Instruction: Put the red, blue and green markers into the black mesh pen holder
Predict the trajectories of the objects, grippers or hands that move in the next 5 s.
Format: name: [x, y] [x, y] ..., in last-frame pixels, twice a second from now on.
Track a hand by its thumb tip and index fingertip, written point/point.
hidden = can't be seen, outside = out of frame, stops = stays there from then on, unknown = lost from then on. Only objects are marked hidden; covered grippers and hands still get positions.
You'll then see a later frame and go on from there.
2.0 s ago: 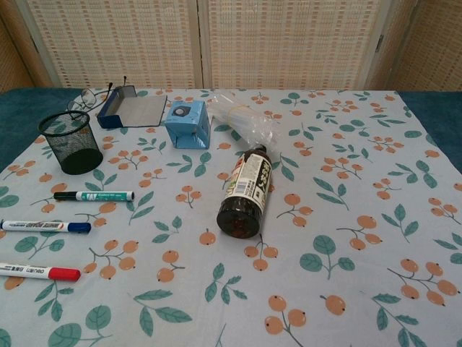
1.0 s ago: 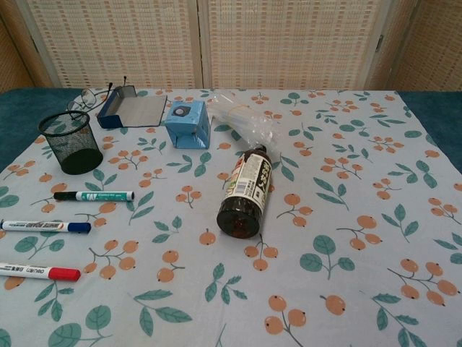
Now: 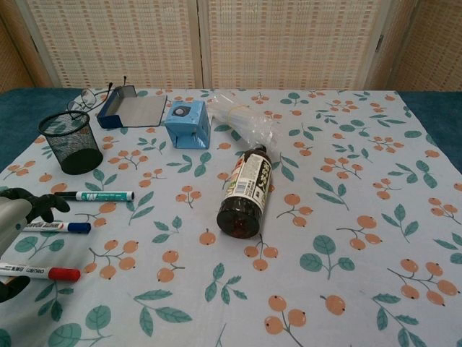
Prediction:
red-capped white marker: [38, 272] [38, 272] [40, 274] [35, 282] [25, 279] [3, 239] [12, 119] [45, 75] [79, 91] [71, 93] [80, 126]
left robot hand: [27, 280]/[68, 209] [40, 301]/[74, 240] [62, 305]/[90, 249] [58, 296]/[77, 265] [55, 288]/[64, 265] [17, 249]/[25, 224] [21, 112]/[24, 88] [54, 60]/[53, 38] [88, 77]/[90, 59] [81, 82]/[82, 64] [75, 89]/[88, 59]

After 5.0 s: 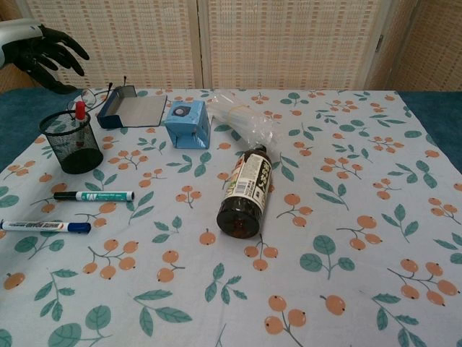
red-capped white marker: [80, 126] [72, 138] stops
blue-capped white marker: [45, 226] [45, 226] [45, 226] [45, 226] [45, 226] [45, 226] [43, 229] [34, 224] [29, 180] [54, 84] [64, 56]
left robot hand: [75, 89]/[88, 59] [54, 93]/[76, 52] [53, 202]/[86, 149] [91, 213]/[118, 170] [66, 227]/[91, 187] [64, 236]/[87, 201] [61, 240]/[79, 212] [54, 232]/[71, 204] [49, 186]/[66, 158] [66, 82]/[77, 59] [74, 50]/[80, 31]

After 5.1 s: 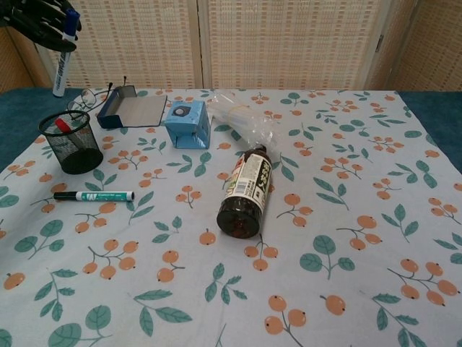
blue-capped white marker: [66, 54] [70, 71] [74, 97] [78, 125] stops
left robot hand: [75, 48]/[80, 29] [79, 65]/[83, 47] [79, 78]/[89, 56] [65, 88]/[85, 56] [25, 110]/[50, 63] [60, 186]/[85, 143] [91, 201]/[115, 163] [112, 205]/[133, 172] [126, 204]/[145, 176] [122, 197]/[139, 170] [118, 201]/[136, 175]

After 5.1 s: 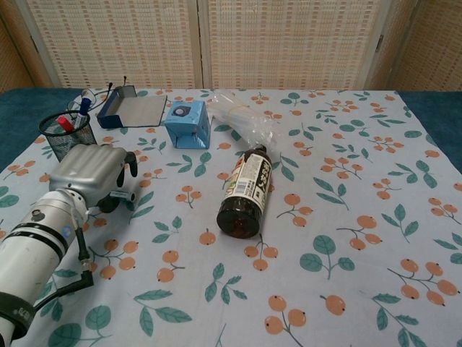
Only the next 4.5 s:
green marker with black cap: [96, 192] [96, 193] [89, 175] [52, 84] [40, 38] [57, 58] [70, 88] [79, 119] stops
left robot hand: [117, 202]/[135, 176] [117, 199]/[131, 176] [111, 179]/[125, 155] [69, 79]/[73, 56] [50, 26]/[46, 10] [64, 45]/[62, 27] [74, 68]/[77, 43] [81, 91]/[89, 60] [31, 86]/[52, 35] outside

